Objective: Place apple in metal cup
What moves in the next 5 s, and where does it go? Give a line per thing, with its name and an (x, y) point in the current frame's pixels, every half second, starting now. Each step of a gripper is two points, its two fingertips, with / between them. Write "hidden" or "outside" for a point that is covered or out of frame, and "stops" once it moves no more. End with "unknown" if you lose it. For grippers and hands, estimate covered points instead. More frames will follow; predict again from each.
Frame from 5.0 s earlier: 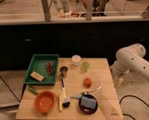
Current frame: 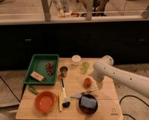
red apple: (88, 83) (88, 83) (88, 83) (88, 84) (88, 84) (88, 84) (88, 85) (89, 85) stops
robot's right gripper: (99, 89)/(89, 77) (99, 90)/(89, 78) (99, 91)/(89, 79) (99, 91)/(88, 79) (99, 91)/(88, 80) (99, 93)/(89, 81) stops

